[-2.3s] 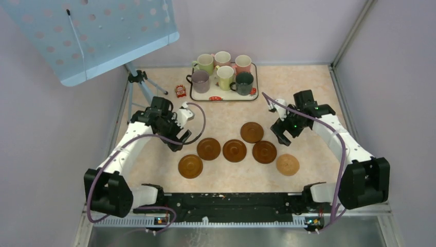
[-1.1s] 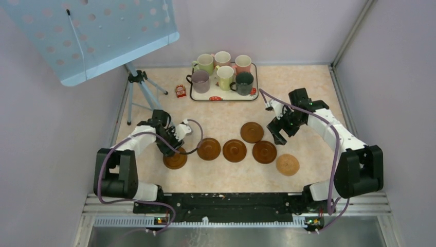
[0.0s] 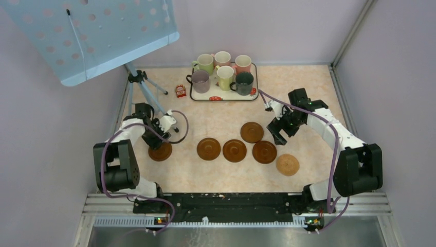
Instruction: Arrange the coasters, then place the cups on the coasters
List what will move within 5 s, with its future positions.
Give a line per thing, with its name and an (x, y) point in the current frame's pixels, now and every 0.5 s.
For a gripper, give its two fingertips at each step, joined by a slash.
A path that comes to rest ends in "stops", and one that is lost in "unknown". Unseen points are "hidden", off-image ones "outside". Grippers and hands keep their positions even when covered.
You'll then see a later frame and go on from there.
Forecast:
brown wooden coaster: (208, 149) (208, 149) (208, 149) (209, 149) (197, 148) (193, 147) stops
brown wooden coaster: (234, 150) (234, 150) (234, 150) (234, 150) (234, 150) (234, 150) (234, 150) (233, 149) (231, 149) (228, 148) (226, 147)
robot's left gripper: (152, 139)/(159, 148) (184, 123)/(190, 136) (202, 132)/(206, 144) (210, 139)/(212, 147) (196, 138)/(196, 144) (192, 135)/(192, 145) (218, 128)/(220, 140) (233, 138)/(236, 150) (231, 140)/(232, 147) (223, 136)/(225, 143) (221, 134)/(225, 147)
robot's right gripper: (276, 143)/(286, 130) (274, 140)/(284, 127) (272, 139)/(283, 126) (272, 138)/(283, 127) (272, 138)/(283, 127) (271, 138)/(282, 126) (268, 133)/(280, 123) (273, 129)/(286, 122) stops

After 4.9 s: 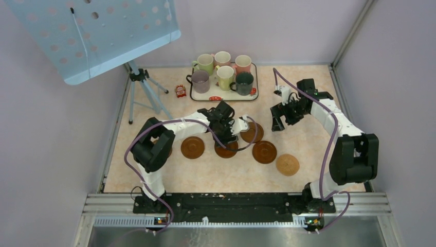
brown wooden coaster: (252, 132) (252, 132) (252, 132) (252, 132) (252, 132) (252, 133) (253, 135) (255, 141) (257, 145) stops
brown wooden coaster: (264, 152) (264, 152) (265, 152) (275, 149) (292, 142) (291, 142) (290, 142) stops
robot's left gripper: (222, 135)/(224, 146) (225, 121)/(231, 135) (218, 117)/(224, 132) (215, 116)/(222, 130) (223, 117)/(229, 130) (244, 118)/(249, 129) (249, 123)/(252, 132) (255, 132)/(256, 137) (258, 136)/(259, 142) stops
robot's right gripper: (273, 130)/(285, 122) (268, 141)/(279, 132) (265, 147)/(274, 136) (280, 144)/(291, 136) (295, 142)/(305, 136) (293, 142)/(301, 138) (292, 139)/(299, 136) (292, 140)/(299, 135) (293, 140)/(299, 135) (294, 141)/(298, 137) (292, 144)/(298, 140)

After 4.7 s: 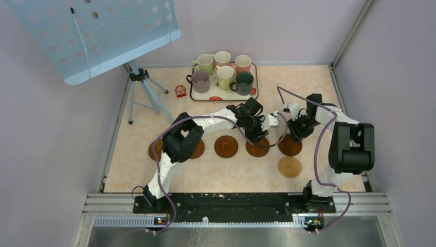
light tan coaster: (290, 167) (290, 168) (290, 169) (290, 169) (297, 168) (321, 161) (324, 148) (320, 144) stops
robot's left gripper: (258, 136)/(259, 143) (258, 134)/(260, 146) (252, 125)/(257, 141) (246, 117)/(252, 132) (243, 115)/(249, 130) (240, 114)/(247, 128) (234, 107)/(242, 120) (233, 107)/(241, 119) (214, 90)/(224, 102) (209, 90)/(216, 101) (210, 92)/(215, 102)
robot's right gripper: (294, 142)/(298, 138) (290, 146)/(300, 139) (298, 158)/(309, 148) (297, 167)/(303, 158) (305, 167)/(311, 160) (330, 164)/(336, 159) (333, 148)/(339, 144) (328, 138)/(335, 133) (305, 108)/(315, 103) (262, 88)/(271, 85) (256, 90)/(264, 89)

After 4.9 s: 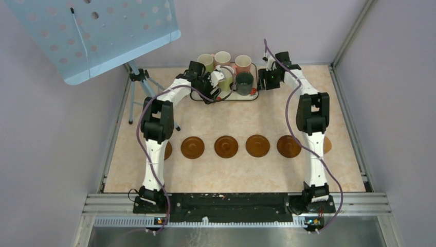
white mushroom-print tray: (223, 82) (223, 82) (227, 87) (241, 103) (243, 105) stops
dark green mug: (243, 83) (243, 83) (247, 88) (262, 104) (264, 107) (266, 107) (266, 107) (266, 107) (268, 108) stops
yellow-green mug: (225, 77) (225, 77) (228, 82) (241, 98) (245, 100) (246, 100) (247, 100) (247, 100) hidden hidden (245, 100)
light green mug: (204, 65) (204, 65) (207, 69) (219, 84) (222, 87) stops
pale pink mug: (222, 61) (222, 61) (225, 65) (237, 80) (240, 83) stops
salmon pink mug: (243, 66) (243, 66) (245, 70) (259, 84) (262, 87) stops
robot's left gripper: (210, 92)/(215, 102) (211, 98)/(214, 104) (217, 106)/(218, 108) (231, 124)/(232, 125) (232, 126)/(233, 127) (233, 119)/(235, 126) (239, 113)/(244, 123) (247, 110)/(253, 119) (255, 114)/(261, 123) (263, 116)/(269, 128) (235, 98)/(243, 109)
robot's right gripper: (256, 91)/(265, 89) (253, 91)/(259, 91) (260, 97)/(261, 97) (275, 112)/(277, 112) (279, 116)/(280, 116) (280, 114)/(286, 114) (285, 107)/(296, 106) (295, 103)/(307, 103) (294, 106)/(306, 106) (293, 108)/(304, 107) (288, 114)/(294, 105)

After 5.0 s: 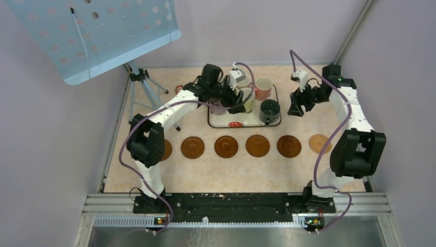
dark green mug: (270, 111) (270, 111) (270, 111) (270, 110) (269, 107) (269, 103) (271, 101) (281, 100) (311, 112) (318, 121) (319, 130)
robot's left gripper: (238, 100)/(246, 110) (222, 98)/(230, 107) (217, 95)/(225, 102) (217, 95)/(225, 102) (216, 95)/(225, 102) (216, 94)/(225, 102) (216, 95)/(224, 102) (217, 95)/(225, 102) stops
robot's right gripper: (288, 113)/(295, 105) (277, 120)/(271, 108) (272, 126)/(265, 119) (270, 123)/(263, 117) (267, 118)/(262, 114) (264, 112)/(261, 109) (264, 111)/(263, 110) (273, 109)/(271, 108) (305, 114)/(304, 112) (319, 141)/(318, 139) (317, 143)/(316, 141)

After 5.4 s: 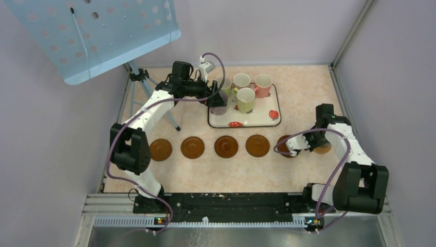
robot's right gripper: (315, 141)/(314, 139) (315, 141)/(313, 139) (314, 142)/(313, 140) (314, 143)/(312, 141) (313, 145)/(312, 143) (316, 150)/(310, 140) (296, 128)/(293, 122) (301, 139)/(299, 136) (306, 143)/(301, 135) (309, 145)/(300, 132) (307, 146)/(298, 131)

